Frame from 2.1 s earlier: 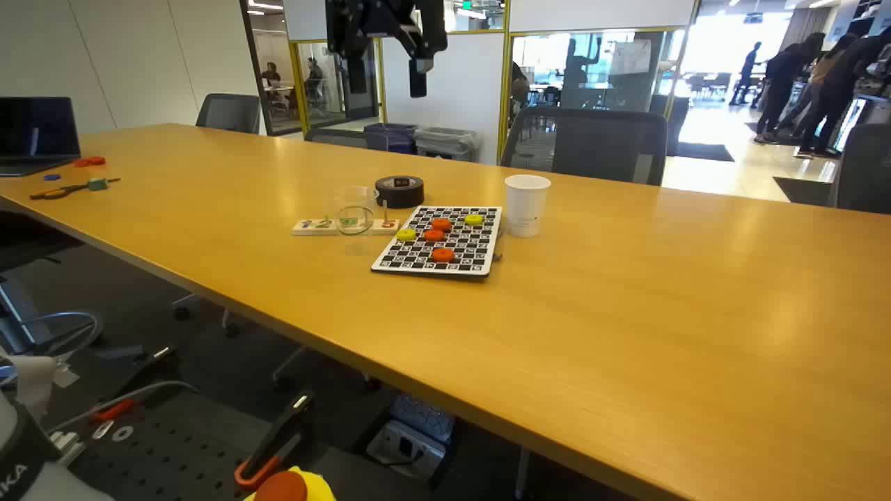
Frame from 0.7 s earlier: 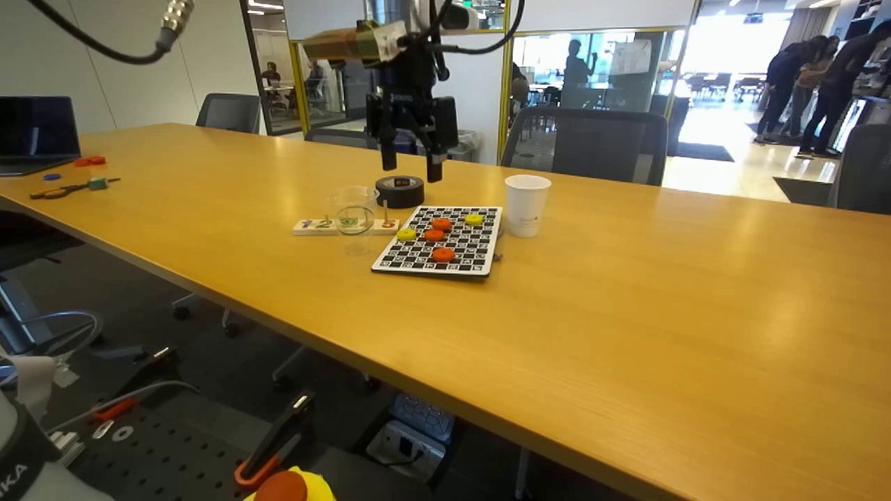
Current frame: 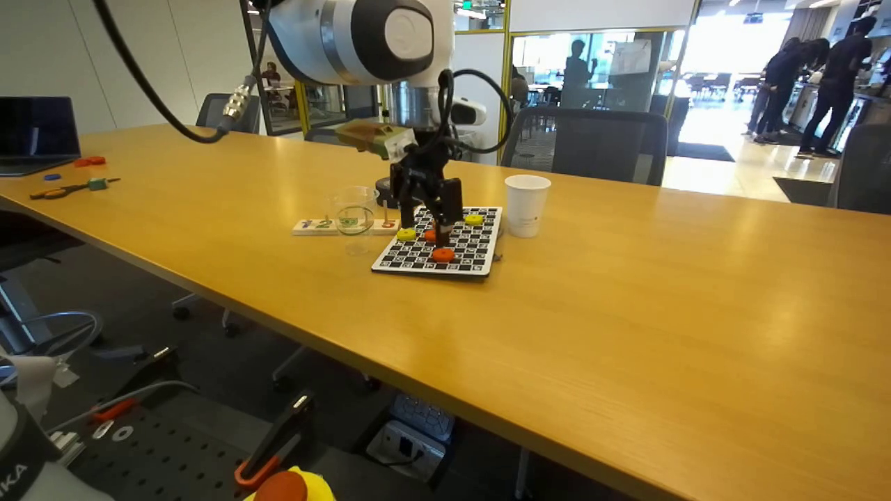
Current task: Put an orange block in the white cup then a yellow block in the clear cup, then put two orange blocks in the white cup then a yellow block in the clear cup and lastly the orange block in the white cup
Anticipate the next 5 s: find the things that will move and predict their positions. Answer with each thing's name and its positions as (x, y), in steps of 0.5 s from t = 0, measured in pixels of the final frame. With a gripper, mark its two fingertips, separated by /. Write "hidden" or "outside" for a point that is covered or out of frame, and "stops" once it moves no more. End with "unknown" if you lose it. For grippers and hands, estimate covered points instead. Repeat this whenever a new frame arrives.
orange round block: (443, 255) (443, 255) (443, 255) (444, 257) (444, 256) (458, 229) (491, 178) (527, 165) (540, 177) (541, 175) hidden
gripper: (441, 246)/(409, 229) (450, 261)/(422, 240) (460, 263)/(432, 244) (460, 267)/(437, 250) (453, 263)/(441, 254) (465, 241)/(454, 232) (502, 184)/(492, 176) (538, 169)/(527, 162) (552, 182)/(540, 175) (554, 181)/(541, 175) (557, 178)/(535, 168)

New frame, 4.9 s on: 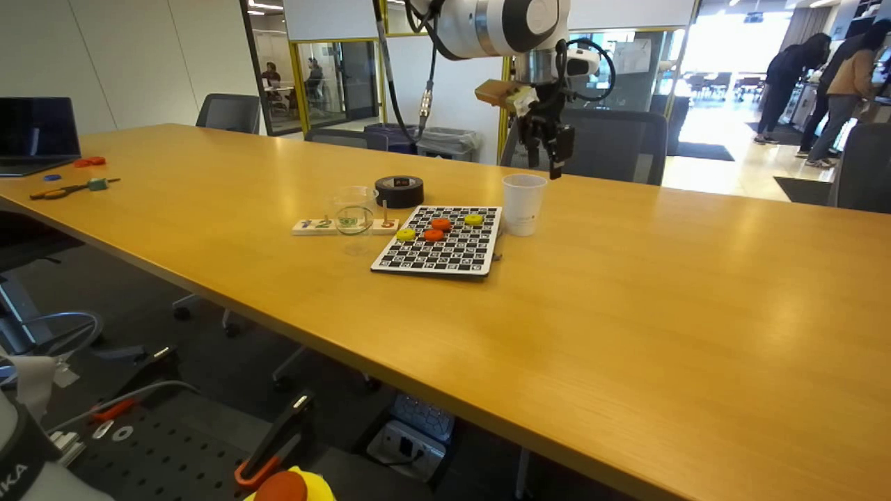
yellow round block: (473, 218) (473, 218) (473, 218) (473, 218) (473, 218) (473, 218) (473, 218) (473, 218) (469, 210) (460, 195) (452, 180)
gripper: (556, 179)/(536, 169) (550, 173)/(522, 161) (514, 170)/(484, 159) (483, 197)/(450, 186) (481, 221)/(448, 209) (488, 227)/(456, 216) (493, 224)/(462, 214) (492, 227)/(461, 216) (488, 227)/(467, 220) (483, 224)/(469, 219) (465, 190)/(452, 185)

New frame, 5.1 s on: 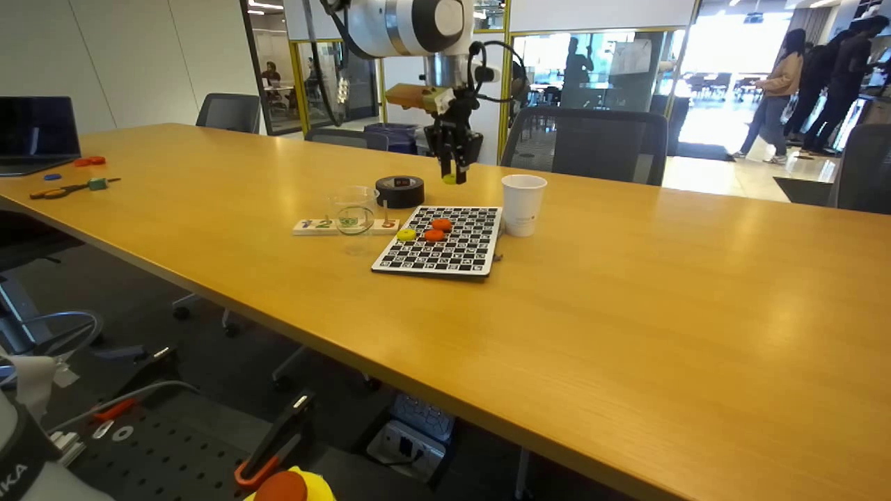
yellow round block: (451, 178) (407, 160) (368, 174) (352, 198) (357, 238) (357, 244) stops
gripper: (461, 183)/(448, 179) (417, 163)/(403, 159) (376, 182)/(361, 175) (362, 197)/(346, 190) (375, 195)/(345, 181) (415, 185)/(382, 172) (445, 201)/(416, 191) (443, 222)/(417, 210) (443, 222)/(418, 210) (451, 227)/(427, 215) (458, 228)/(434, 216)

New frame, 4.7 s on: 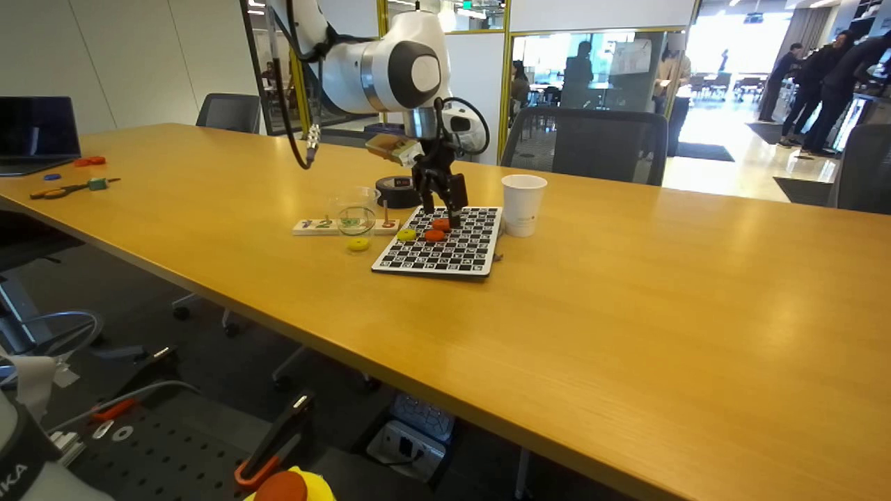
orange round block: (441, 223) (442, 223) (444, 224) (445, 224) (453, 211) (468, 186) (485, 159) (501, 156) (514, 167) (521, 170) hidden
gripper: (454, 227)/(430, 214) (460, 229)/(436, 217) (461, 232)/(440, 221) (457, 229)/(447, 224) (462, 222)/(452, 217) (481, 175)/(470, 170) (497, 148)/(485, 144) (516, 159)/(504, 155) (529, 170)/(518, 165) (541, 173)/(522, 167) (541, 166)/(512, 156)

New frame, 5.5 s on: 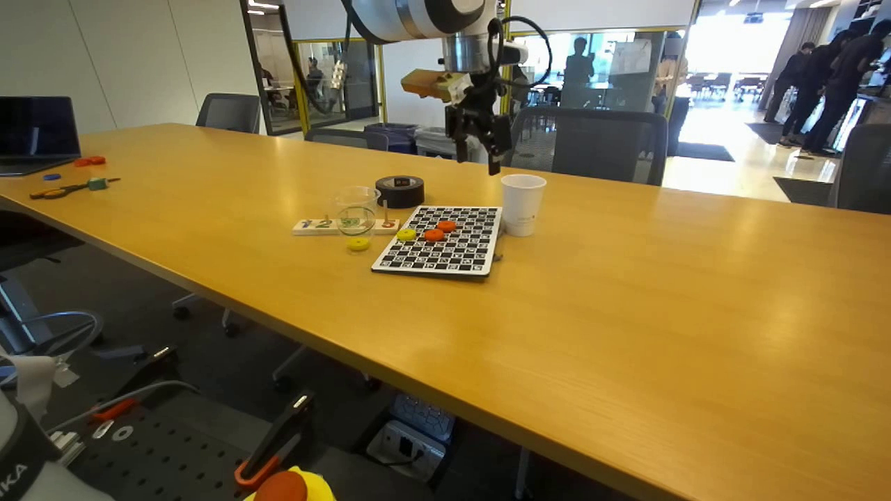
orange round block: (433, 235) (433, 235) (433, 235) (433, 235) (433, 235) (433, 235) (433, 235) (433, 235) (433, 235) (438, 230) (448, 220)
gripper: (495, 174)/(464, 163) (452, 213)/(425, 199) (443, 236)/(417, 220) (440, 243)/(415, 227) (437, 242)/(414, 226) (439, 244)/(418, 227) (442, 246)/(423, 229) (442, 247)/(423, 230) (441, 247)/(423, 230) (440, 243)/(431, 235) (449, 238)/(440, 231)

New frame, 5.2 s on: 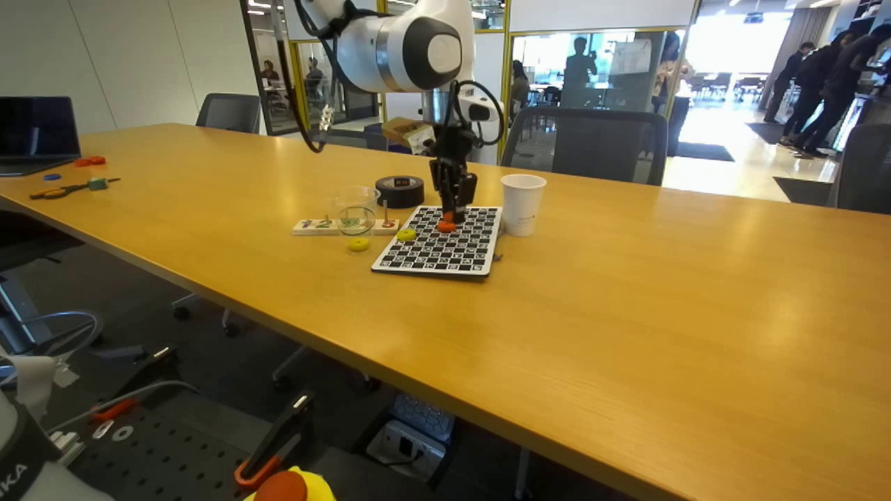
orange round block: (452, 216) (469, 182) (490, 165) (513, 169) hidden hidden hidden hidden hidden hidden hidden
gripper: (458, 224)/(448, 217) (475, 181)/(462, 175) (499, 167)/(487, 162) (523, 176)/(511, 171) (535, 181)/(516, 173) (533, 167)/(505, 156) (481, 167)/(453, 156) (441, 201)/(416, 187) (424, 230)/(399, 215) (419, 238)/(393, 224) (419, 241)/(394, 227)

